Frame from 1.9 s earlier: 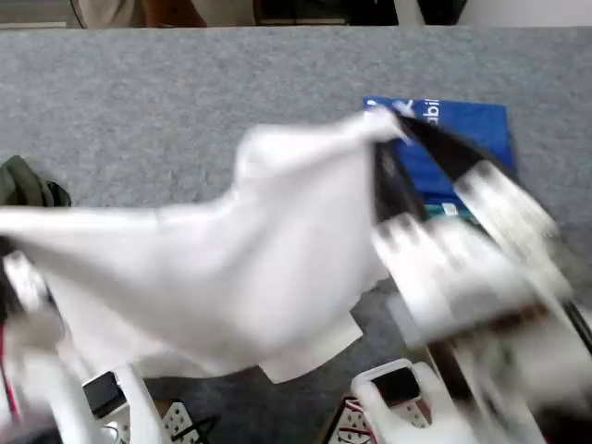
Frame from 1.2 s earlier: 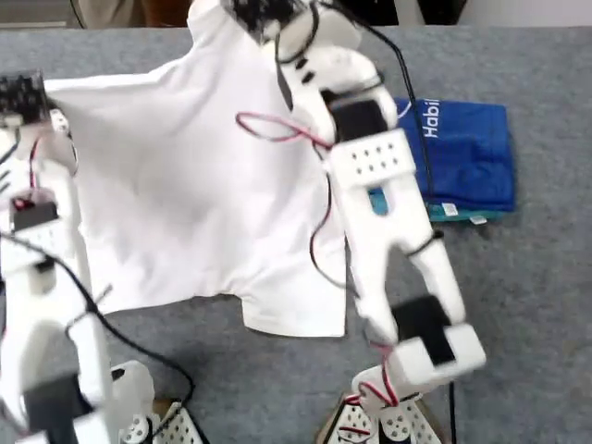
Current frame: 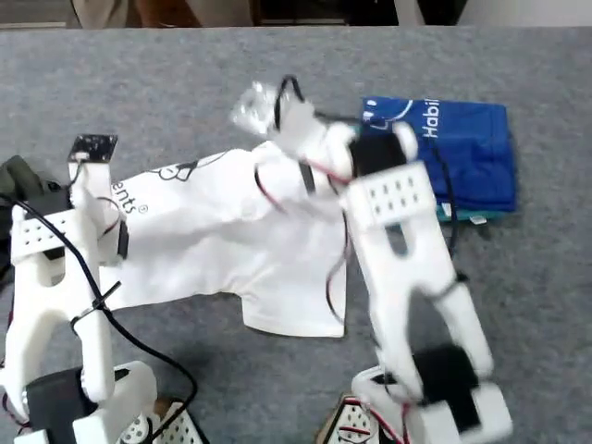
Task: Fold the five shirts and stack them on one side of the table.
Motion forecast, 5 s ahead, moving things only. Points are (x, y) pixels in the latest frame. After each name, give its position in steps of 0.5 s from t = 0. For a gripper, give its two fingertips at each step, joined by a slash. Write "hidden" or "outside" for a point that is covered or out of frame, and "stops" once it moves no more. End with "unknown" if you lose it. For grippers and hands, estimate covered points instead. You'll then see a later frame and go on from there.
white printed T-shirt: (227, 235) (226, 239) (226, 240) stops
left gripper: (104, 231)/(115, 231) (91, 268)/(101, 268) (86, 278)/(98, 280) (81, 289)/(94, 292) (83, 269)/(102, 268) (84, 250)/(110, 245) (96, 229)/(123, 219) (96, 212)/(119, 200) (78, 198)/(97, 185) (106, 228)/(130, 220) (107, 275)/(124, 278)
right gripper: (303, 185)/(314, 180) (326, 282)/(336, 276) (323, 297)/(335, 288) (320, 313)/(335, 301) (315, 285)/(332, 272) (309, 256)/(329, 244) (304, 214)/(325, 204) (312, 186)/(331, 178) (319, 166)/(338, 161) (294, 172)/(314, 166) (305, 174)/(324, 170)

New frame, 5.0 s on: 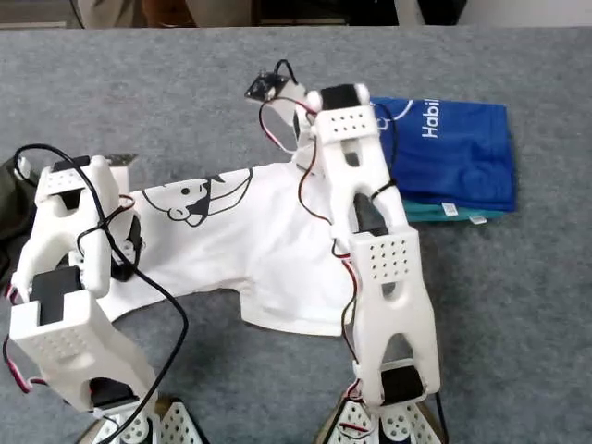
left gripper: (107, 275)/(124, 278) (92, 282)/(106, 285) (107, 289)/(123, 293) (118, 295)/(134, 300) (83, 300)/(95, 301) (65, 294)/(76, 296) (56, 286)/(67, 287) outside outside outside outside
right gripper: (305, 174)/(324, 170) (321, 169)/(338, 166) (324, 176)/(339, 172) (324, 185)/(338, 181) (322, 194)/(336, 191) (314, 199)/(327, 196) (310, 201)/(325, 196) (296, 255)/(314, 245) (282, 300)/(302, 285) (267, 312)/(288, 296) (253, 323)/(273, 307)

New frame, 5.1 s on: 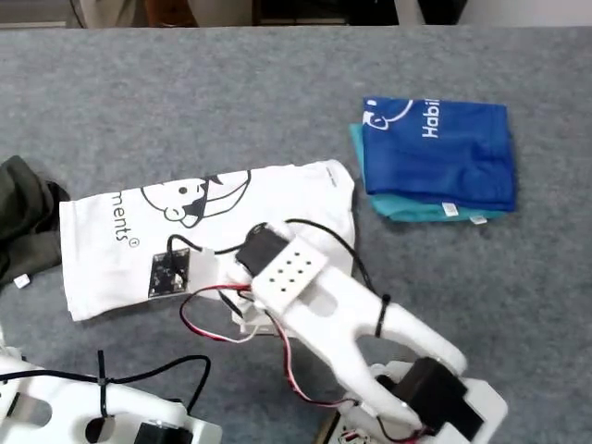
white printed T-shirt: (220, 243) (220, 244) (220, 244) (214, 241) (209, 237) (205, 235) stops
left gripper: outside outside outside outside outside outside outside (18, 338)/(48, 331) (48, 294)/(75, 292) (65, 285)/(92, 281) (68, 283)/(95, 275)
right gripper: (250, 326)/(270, 309) (262, 332)/(278, 318) (265, 314)/(274, 309) (252, 274)/(261, 268) (239, 233)/(248, 228) (227, 206)/(239, 199) (229, 203)/(248, 192) (285, 222)/(305, 211) (296, 241)/(314, 231) (288, 247)/(304, 238) (281, 250)/(298, 241)

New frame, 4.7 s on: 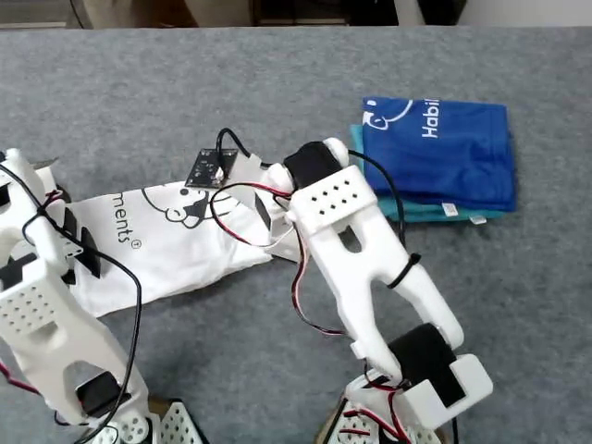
white printed T-shirt: (204, 234) (202, 235) (201, 235) (202, 234) (209, 232) (216, 229) (244, 225) (255, 223) (263, 222) (268, 221) (269, 221)
left gripper: (72, 284)/(99, 277) (65, 283)/(93, 275) (61, 283)/(89, 275) (69, 284)/(97, 278) (96, 264)/(115, 261) (122, 243)/(134, 245) (198, 226)/(208, 226) (250, 218)/(260, 218) (297, 213)/(312, 215) (269, 188)/(289, 188) (178, 166)/(198, 163)
right gripper: (281, 250)/(298, 241) (281, 250)/(298, 241) (281, 250)/(298, 241) (284, 245)/(301, 235) (297, 220)/(314, 210) (310, 196)/(328, 185) (361, 190)/(377, 179) (390, 196)/(407, 185) (409, 215)/(426, 204) (397, 223)/(416, 212) (336, 230)/(363, 219)

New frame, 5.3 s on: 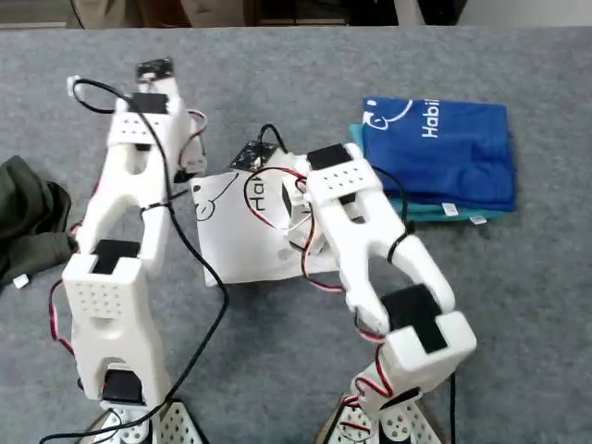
white printed T-shirt: (269, 221) (270, 220) (271, 219) (272, 218) (272, 218) (272, 218) (272, 209) (273, 185) (409, 120) (444, 136) (444, 151)
left gripper: (166, 182)/(183, 180) (160, 186)/(175, 184) (153, 189)/(167, 188) (144, 194)/(158, 192) (125, 204)/(143, 202) (106, 214)/(128, 212) (94, 220)/(118, 218) (94, 220)/(118, 218) (94, 220)/(118, 218) (94, 220)/(118, 218) (61, 229)/(89, 224)
right gripper: (300, 248)/(329, 237) (311, 260)/(339, 247) (322, 272)/(348, 258) (328, 277)/(351, 262) (310, 252)/(330, 241) (293, 226)/(309, 220) (284, 197)/(298, 193) (289, 163)/(302, 159) (411, 107)/(424, 107) (472, 131)/(485, 133) (475, 137)/(496, 141)

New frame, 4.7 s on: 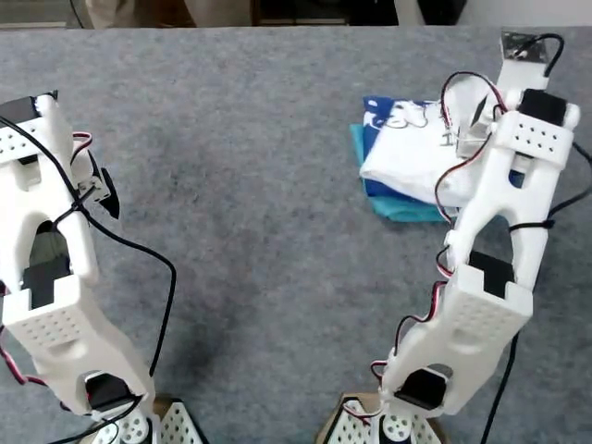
white printed T-shirt: (442, 143) (446, 156) stops
dark olive green shirt: (28, 224) (28, 224) (28, 224) (25, 229) (79, 223) (182, 251) (226, 274) stops
left gripper: (94, 220)/(118, 218) (39, 236)/(69, 228) outside outside (148, 190)/(163, 185) (142, 223)/(166, 210) outside outside outside outside outside
right gripper: (470, 139)/(487, 142) (478, 136)/(502, 141) (457, 132)/(483, 138) (443, 133)/(469, 138) (436, 133)/(462, 137) (414, 132)/(440, 134) (294, 179)/(318, 172) (158, 236)/(179, 218) (175, 213)/(197, 197) (163, 221)/(184, 205) (157, 205)/(172, 194)

